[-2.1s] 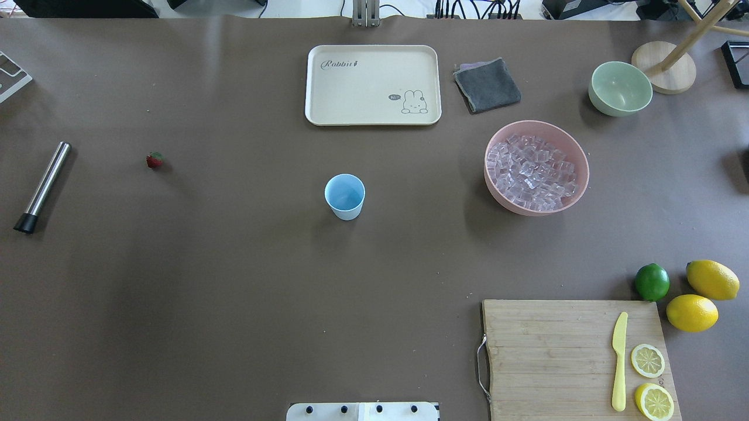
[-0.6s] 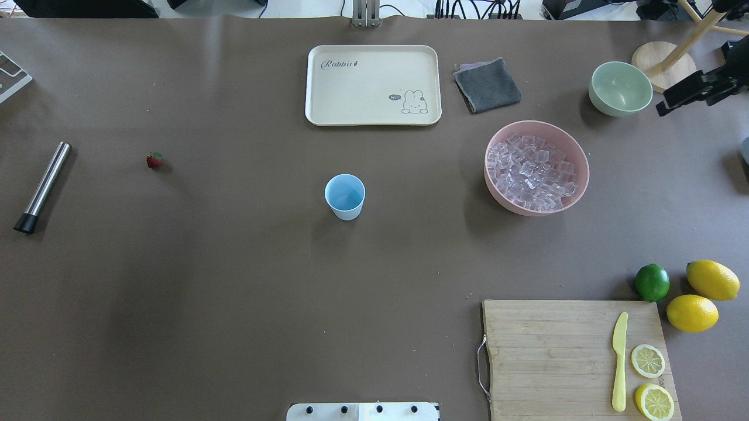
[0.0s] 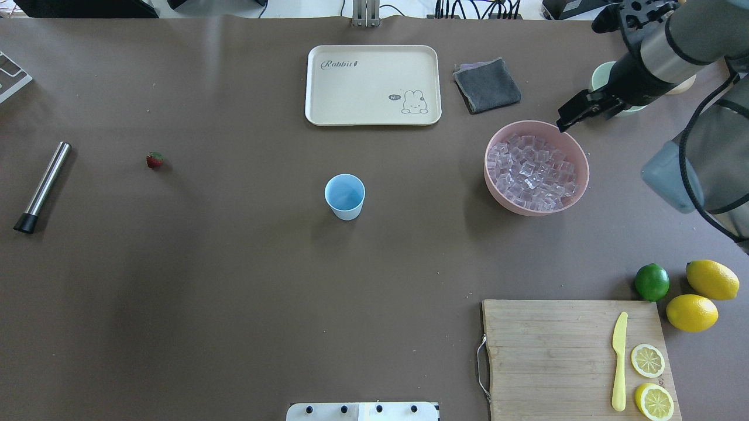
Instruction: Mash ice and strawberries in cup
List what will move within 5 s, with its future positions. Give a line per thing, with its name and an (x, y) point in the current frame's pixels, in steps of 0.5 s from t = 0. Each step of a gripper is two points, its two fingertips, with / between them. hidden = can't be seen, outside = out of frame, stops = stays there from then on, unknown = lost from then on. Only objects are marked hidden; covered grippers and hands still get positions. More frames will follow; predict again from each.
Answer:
clear ice cube: (524, 182) (524, 182) (524, 182) (524, 182) (524, 182) (524, 182) (523, 182) (523, 182) (523, 181) (522, 179) (494, 158)
robot's right gripper: (543, 138)/(584, 125) (514, 173)/(551, 156) (513, 175)/(547, 158) (519, 177)/(550, 161) (522, 180)/(553, 165) (519, 182)/(548, 168) (521, 186)/(546, 174) (522, 185)/(543, 176) (525, 183)/(538, 177) (525, 179)/(534, 175) (489, 156)/(499, 153)

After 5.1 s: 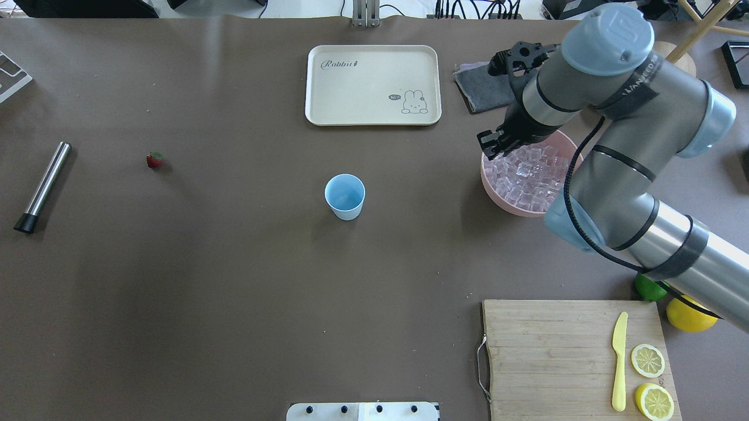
clear ice cube: (486, 152) (435, 165) (383, 177) (344, 188) (345, 194) (345, 199) stops
robot's right gripper: (469, 153)/(480, 151) (380, 162)/(392, 161) (336, 178)/(348, 177) (338, 182)/(349, 180) (338, 190)/(353, 188) (332, 177)/(367, 173) (391, 135)/(432, 130) (488, 140)/(529, 141) (529, 154)/(570, 160) (520, 169)/(561, 176) (504, 180)/(543, 186)

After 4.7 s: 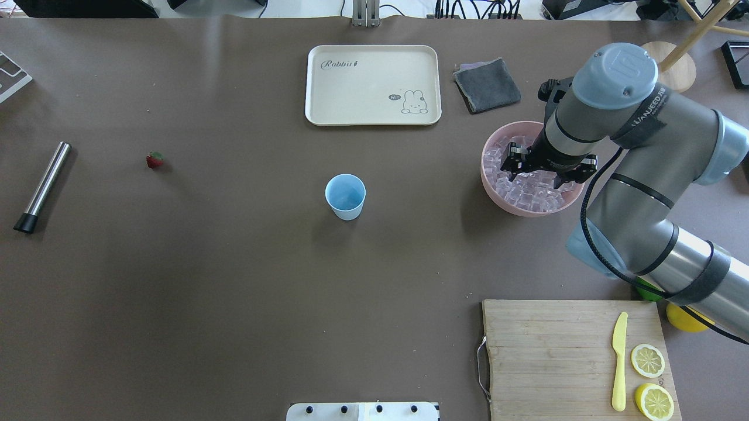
robot's right gripper: (513, 176)/(553, 183) (501, 181)/(540, 187) (505, 184)/(536, 188) (505, 185)/(535, 189) (504, 188)/(532, 192) (504, 189)/(525, 191) (503, 189)/(519, 192) (505, 191)/(521, 193) (504, 192)/(519, 194) (506, 191)/(516, 192) (502, 183)/(513, 184)

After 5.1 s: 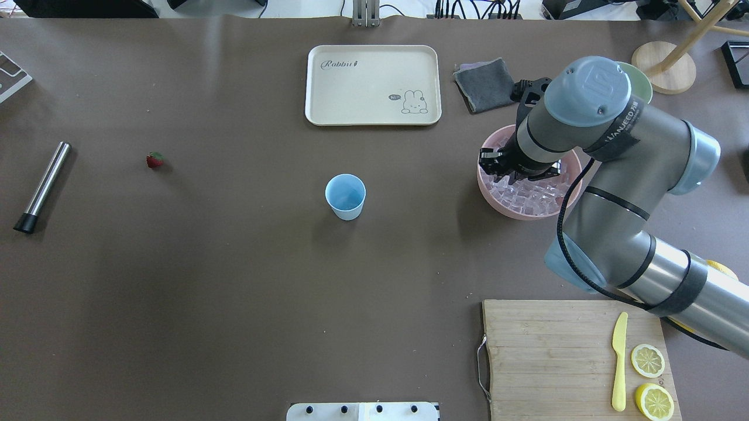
clear ice cube: (503, 182) (450, 178) (396, 173) (343, 169) (343, 177) (351, 189) (349, 201) stops
robot's right gripper: (497, 178)/(509, 180) (435, 155)/(447, 157) (353, 150)/(364, 153) (340, 164)/(351, 166) (342, 170)/(353, 172) (348, 189)/(359, 191) (344, 195)/(355, 198) (349, 186)/(360, 189) (346, 189)/(357, 191) (331, 184)/(361, 190) (350, 153)/(391, 159)

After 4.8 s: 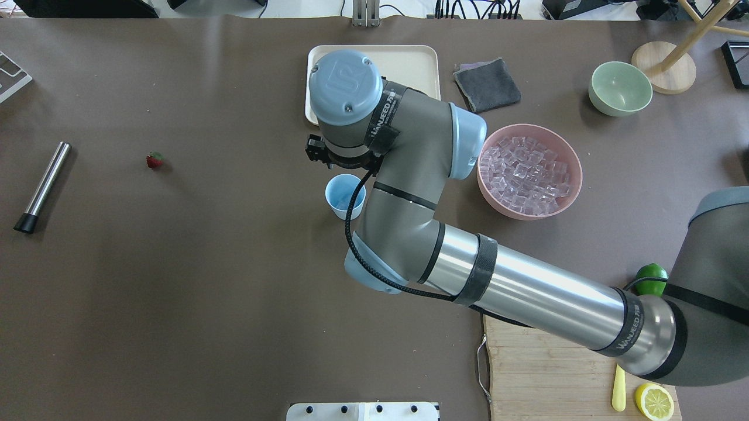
robot's right gripper: (333, 165)/(374, 172) (414, 144)/(455, 147) (496, 139)/(537, 143) (525, 146)/(564, 151) (518, 162)/(555, 165) (506, 165)/(538, 167) (506, 167)/(536, 168) (508, 168)/(535, 170) (509, 172)/(530, 173) (512, 173)/(524, 174) (505, 165)/(517, 166)

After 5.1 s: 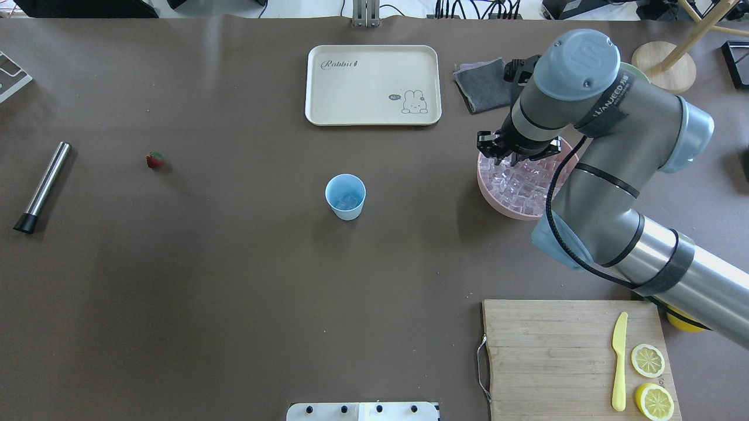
clear ice cube: (506, 163) (439, 147) (375, 150) (350, 174) (343, 192) stops
robot's left gripper: outside outside outside outside outside outside outside outside outside/(11, 94) (55, 104)/(97, 105) (119, 116)/(160, 119)
robot's right gripper: (496, 160)/(509, 161) (427, 147)/(441, 148) (356, 156)/(369, 157) (345, 172)/(358, 173) (339, 187)/(351, 188) (340, 192)/(352, 193) (336, 185)/(359, 187) (330, 146)/(377, 152) (418, 47)/(470, 56) (628, 47)/(682, 43) outside

